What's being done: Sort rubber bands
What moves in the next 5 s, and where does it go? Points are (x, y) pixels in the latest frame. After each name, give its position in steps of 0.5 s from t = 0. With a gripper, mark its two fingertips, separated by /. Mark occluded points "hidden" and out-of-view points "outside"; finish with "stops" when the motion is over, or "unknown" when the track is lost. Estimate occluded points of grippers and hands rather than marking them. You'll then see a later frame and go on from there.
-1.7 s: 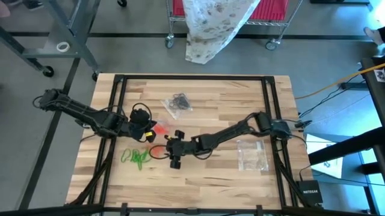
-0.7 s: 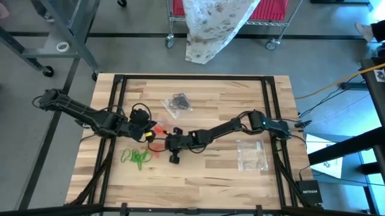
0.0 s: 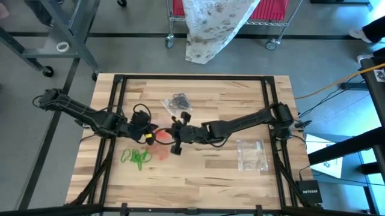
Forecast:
red rubber band: (168, 133) (166, 134) (165, 135) (163, 137) (161, 137) (157, 136) stops
robot's right gripper: (166, 131)/(166, 131) (168, 131)/(168, 131) (169, 132)/(171, 126) (170, 146)/(173, 138) (169, 154)/(170, 145) (167, 156)/(168, 148) (162, 157)/(163, 149) (159, 156)/(160, 148) (160, 158)/(161, 150) (165, 158)/(165, 150) (166, 157)/(166, 156)

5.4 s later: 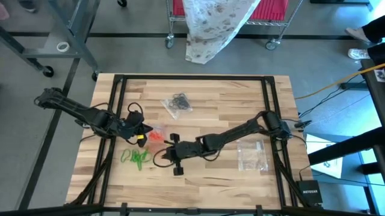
clear zip bag with red rubber bands: (156, 134) (160, 137) (160, 136) (158, 132) (156, 127) (155, 126) (155, 127) (156, 128) (158, 129) (160, 130) (159, 125)
red rubber band: (156, 136) (160, 139) (160, 138) (159, 134) (157, 130) (155, 129) (155, 129) (156, 130) (158, 131) (159, 133) (159, 127)
red rubber band: hidden (162, 138) (161, 138) (160, 134) (158, 130) (156, 129) (156, 129) (157, 130) (159, 131) (161, 133) (160, 127)
red rubber band: (154, 150) (154, 150) (154, 150) (154, 150) (154, 150) (156, 150) (160, 150) (165, 151) (164, 141) (162, 131) (159, 127)
robot's left gripper: (153, 129)/(153, 129) (158, 131)/(158, 131) (158, 131)/(158, 131) (152, 129)/(152, 129) (151, 121)/(151, 121) (152, 121)/(152, 121) (152, 121)/(152, 121) (152, 122)/(152, 122) (155, 126)/(155, 126) (156, 126)/(156, 126) (155, 120)/(155, 120)
robot's right gripper: (162, 156)/(162, 156) (157, 140)/(157, 140) (161, 142)/(162, 134) (170, 155)/(170, 146) (160, 155)/(161, 148) (161, 148)/(162, 141) (161, 149)/(161, 148) (165, 149)/(165, 149) (161, 134)/(161, 134) (162, 132)/(164, 125) (162, 154)/(163, 145)

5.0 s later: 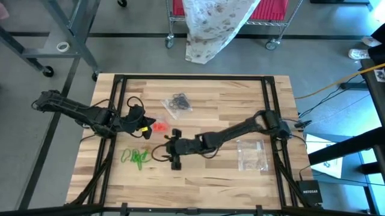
clear zip bag with red rubber bands: (159, 125) (159, 125) (158, 126) (158, 127) (157, 133) (157, 136) (158, 140) (159, 146) stops
red rubber band: (159, 127) (159, 127) (158, 128) (158, 129) (157, 135) (156, 137) (157, 141) (159, 147) stops
red rubber band: (160, 127) (160, 127) (159, 128) (159, 129) (158, 135) (157, 137) (159, 141) (160, 148) stops
red rubber band: (159, 127) (159, 127) (158, 129) (157, 130) (156, 135) (155, 138) (157, 141) (158, 147) stops
robot's left gripper: (155, 120)/(155, 120) (155, 120)/(155, 120) (156, 120)/(156, 120) (155, 122)/(155, 122) (154, 128)/(154, 128) (157, 131)/(157, 131) (157, 133)/(157, 133) (157, 142)/(157, 142) stops
robot's right gripper: (162, 154)/(163, 145) (159, 155)/(160, 149) (155, 155)/(155, 149) (159, 149)/(159, 149) (162, 143)/(162, 143) (161, 139)/(161, 139) (165, 140)/(167, 134) (179, 146)/(177, 139) (170, 146)/(168, 141) (168, 146)/(166, 141) (168, 140)/(167, 139)

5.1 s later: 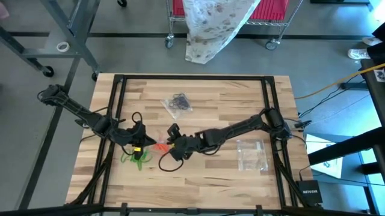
clear zip bag with red rubber bands: (161, 145) (159, 146) (159, 147) (159, 147) (158, 147) (158, 142) (159, 135) (159, 136) (160, 141) (162, 148) (166, 157)
red rubber band: (161, 147) (158, 148) (158, 149) (157, 149) (157, 149) (157, 144) (159, 135) (158, 137) (159, 142) (163, 149) (167, 157)
red rubber band: (162, 148) (159, 149) (159, 149) (159, 150) (158, 150) (158, 145) (160, 135) (160, 138) (161, 142) (164, 150) (168, 158)
red rubber band: (159, 146) (157, 148) (157, 148) (156, 148) (156, 148) (156, 143) (158, 135) (158, 137) (159, 141) (162, 149) (167, 157)
robot's left gripper: (156, 142)/(156, 142) (156, 142)/(156, 142) (156, 142)/(156, 142) (156, 142)/(156, 142) (156, 142)/(156, 142) (155, 140)/(155, 140) (156, 138)/(156, 138) (156, 138)/(156, 138) (156, 138)/(156, 138) (156, 141)/(156, 142) (151, 155)/(151, 160)
robot's right gripper: (169, 141)/(168, 139) (171, 149)/(169, 144) (168, 149)/(166, 144) (167, 148)/(166, 145) (166, 144)/(166, 144) (168, 143)/(168, 143) (167, 138)/(167, 131) (162, 136)/(161, 131) (163, 137)/(162, 132) (163, 134)/(163, 134) (170, 152)/(170, 152)

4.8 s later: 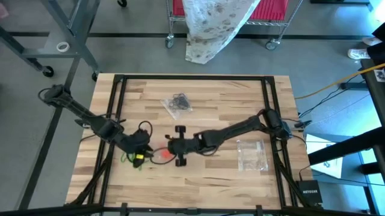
clear zip bag with red rubber bands: (164, 154) (169, 159) (169, 160) (169, 160) (170, 161) (169, 163) (169, 162) (169, 162) (168, 160) (165, 159) (163, 157)
red rubber band: (165, 154) (170, 160) (170, 162) (170, 163) (170, 162) (170, 164) (170, 164) (170, 163) (169, 161) (166, 159) (162, 158)
red rubber band: (166, 155) (170, 161) (171, 162) (170, 163) (170, 163) (170, 165) (170, 164) (171, 164) (169, 162) (166, 160) (162, 158)
red rubber band: (164, 154) (169, 160) (170, 161) (169, 162) (169, 162) (169, 164) (169, 163) (170, 162) (168, 160) (165, 159) (161, 157)
robot's left gripper: (153, 150)/(154, 155) (154, 164)/(154, 169) (160, 162)/(160, 167) (160, 159)/(159, 165) (164, 157)/(163, 163) (162, 156)/(161, 164) (162, 157)/(160, 167) (167, 158)/(166, 166) (164, 161)/(164, 161) (161, 159)/(161, 159) (160, 156)/(160, 156)
robot's right gripper: (169, 145)/(169, 145) (171, 153)/(171, 153) (171, 153)/(171, 153) (171, 155)/(171, 155) (165, 156)/(165, 156) (167, 156)/(167, 156) (167, 156)/(167, 156) (167, 156)/(167, 156) (168, 155)/(168, 154) (160, 152)/(161, 146) (174, 159)/(174, 154)

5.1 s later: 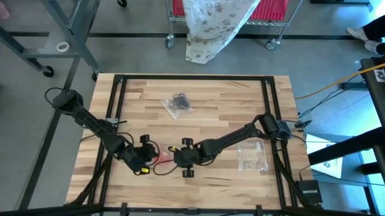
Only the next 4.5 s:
clear zip bag with red rubber bands: (162, 157) (162, 157) (163, 159) (163, 160) (164, 161) (166, 162) stops
red rubber band: (161, 157) (161, 158) (161, 159) (162, 161) (163, 162) (165, 163) (165, 162) stops
red rubber band: (161, 158) (161, 158) (162, 160) (163, 161) (164, 163) (165, 163) (166, 163) stops
red rubber band: (160, 157) (160, 157) (161, 159) (162, 160) (162, 161) (164, 162) (165, 161) stops
robot's left gripper: (159, 155)/(159, 155) (161, 157)/(161, 157) (160, 152)/(160, 152) (166, 157)/(166, 157) (163, 155)/(163, 155) (163, 156)/(163, 156) (163, 156)/(163, 156) (160, 155)/(160, 155) (162, 158)/(162, 158) (165, 151)/(165, 152)
robot's right gripper: (179, 161)/(179, 156) (160, 155)/(161, 150) (182, 165)/(183, 161) (172, 164)/(173, 159) (170, 155)/(171, 150) (167, 154)/(169, 150) (169, 150)/(169, 150) (178, 142)/(178, 141) (175, 146)/(177, 143) (186, 152)/(188, 144)

